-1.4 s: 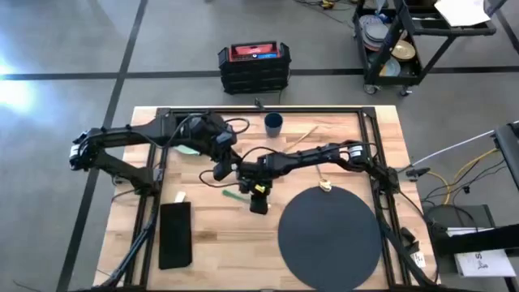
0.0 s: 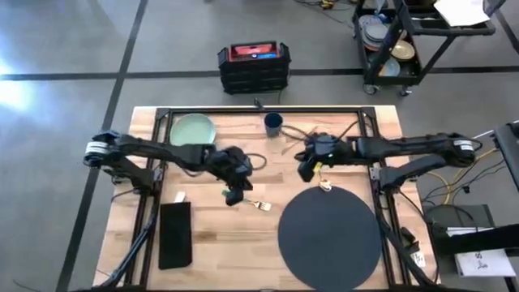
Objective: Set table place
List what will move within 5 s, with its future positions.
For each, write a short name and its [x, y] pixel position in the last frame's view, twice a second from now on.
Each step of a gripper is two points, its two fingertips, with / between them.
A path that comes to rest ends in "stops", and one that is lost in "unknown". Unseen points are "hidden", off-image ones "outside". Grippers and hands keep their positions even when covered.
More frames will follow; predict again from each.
gold fork with green handle: [247, 200] [247, 200] [247, 200] [247, 200] [246, 199] [243, 195] [224, 203] [204, 216] [189, 225] [174, 234] [172, 235]
left gripper: [246, 191]/[247, 178] [244, 195]/[246, 184] [242, 199]/[244, 189] [241, 202]/[243, 194] [243, 200]/[243, 196] [244, 197]/[242, 193] [227, 204]/[223, 202] [207, 215]/[202, 214] [193, 222]/[187, 221] [179, 229]/[171, 228] [194, 220]/[184, 216]
right gripper: [311, 168]/[307, 159] [314, 169]/[309, 160] [317, 170]/[312, 161] [320, 171]/[315, 162] [321, 172]/[316, 163] [321, 172]/[316, 163] [321, 172]/[316, 163] [319, 171]/[314, 163] [315, 170]/[310, 162] [312, 169]/[306, 162] [311, 169]/[305, 161]

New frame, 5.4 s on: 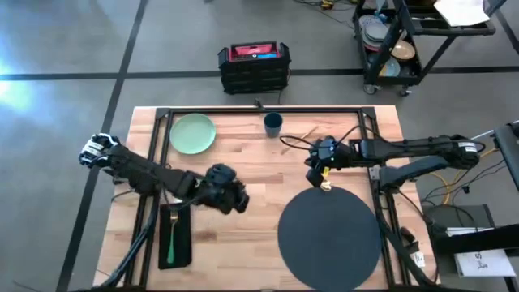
round dark placemat: [330, 238] [330, 238] [330, 238] [329, 238] [323, 238] [289, 234] [275, 225] [291, 233] [294, 235] [283, 232] [273, 222]
left gripper: [229, 203]/[222, 195] [250, 185]/[246, 177] [271, 196]/[268, 188] [288, 204]/[286, 197] [284, 204]/[283, 200] [260, 204]/[259, 201] [251, 196]/[250, 193] [262, 202]/[261, 198] [263, 209]/[262, 205] [253, 208]/[253, 205] [248, 202]/[247, 199]
right gripper: [311, 169]/[305, 161] [322, 174]/[316, 164] [327, 166]/[322, 157] [331, 157]/[326, 149] [326, 141]/[319, 133] [325, 152]/[320, 144] [324, 158]/[318, 151] stops

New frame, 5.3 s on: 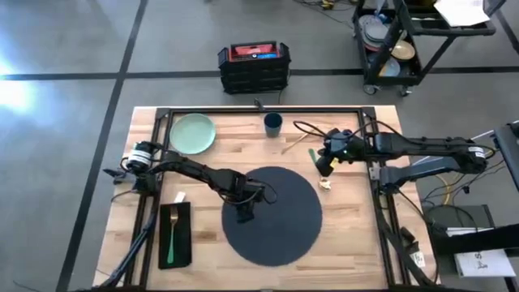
gold spoon with green handle: [319, 170] [319, 170] [319, 170] [319, 170] [319, 170] [319, 169] [317, 161] [329, 190] [336, 215] [341, 217] [340, 209]
left gripper: [248, 200]/[247, 196] [248, 197]/[247, 194] [255, 184]/[254, 181] [255, 176]/[254, 172] [252, 174]/[251, 171] stops
right gripper: [324, 158]/[318, 151] [324, 158]/[318, 151] [323, 158]/[314, 153] [322, 160]/[311, 158] [321, 162]/[311, 163] [320, 164]/[313, 165] [319, 159]/[314, 160] [329, 184]/[325, 186] [336, 208]/[331, 210] [341, 212]/[337, 213] [344, 208]/[336, 209]

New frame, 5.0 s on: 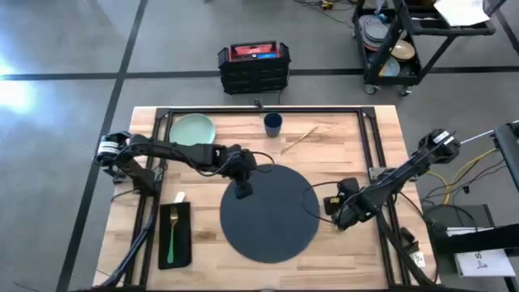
left gripper: [249, 176]/[248, 173] [249, 176]/[248, 173] [249, 176]/[248, 173] [267, 198]/[269, 195] [267, 208]/[269, 206] [267, 218]/[270, 215] [269, 222]/[272, 220] [270, 229]/[272, 226] stops
right gripper: [344, 208]/[336, 209] [344, 201]/[333, 203] [340, 187]/[329, 188] [338, 186]/[328, 186] [343, 198]/[336, 194] [346, 209]/[341, 202] [341, 214]/[336, 211] [337, 205]/[335, 201] [340, 206]/[340, 202] stops

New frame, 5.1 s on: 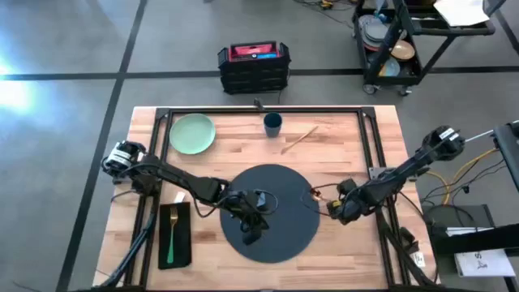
gold spoon with green handle: [334, 203] [334, 203] [333, 205] [331, 206] [329, 208] [327, 210] stops
left gripper: [266, 230]/[268, 227] [266, 230]/[268, 227] [266, 230]/[268, 227] [266, 230]/[268, 227] [266, 230]/[268, 227] [266, 230]/[268, 227] [266, 230]/[268, 227] [269, 220]/[271, 218] [272, 204]/[275, 201] [271, 191]/[273, 189] [261, 188]/[264, 186]
right gripper: [341, 208]/[341, 204] [342, 211]/[344, 206] [344, 215]/[346, 211] [342, 217]/[345, 214] [337, 220]/[341, 217] [332, 221]/[336, 218] [331, 221]/[337, 217] [329, 213]/[336, 208] [323, 191]/[329, 184] [315, 126]/[322, 121] [302, 117]/[311, 118]

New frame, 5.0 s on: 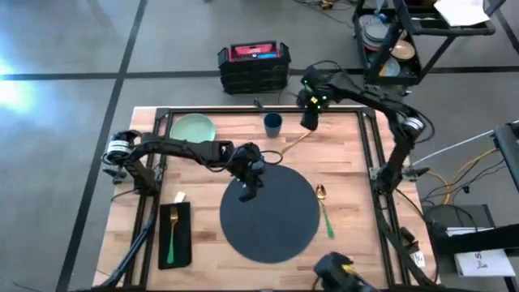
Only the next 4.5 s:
slim gold knife: [299, 140] [300, 140] [302, 137] [305, 134] [313, 141] [320, 148] [310, 166] [302, 191] [293, 203] [290, 207]
dark blue cup: [273, 125] [273, 125] [273, 125] [274, 126] [278, 130] [281, 135] stops
left gripper: [261, 188]/[264, 186] [258, 184]/[260, 181] [258, 182]/[260, 179] [257, 182]/[259, 179] [257, 182]/[259, 179] [257, 182]/[259, 179] [255, 189]/[258, 187] [252, 194]/[255, 192] stops
right gripper: [302, 117]/[311, 118] [302, 130]/[309, 137] [305, 132]/[308, 134] [307, 131]/[310, 133] [316, 140]/[318, 142] [324, 148]/[327, 152] [316, 173]/[318, 177] [309, 200]/[311, 203] [301, 209]/[305, 213] [302, 206]/[306, 213]

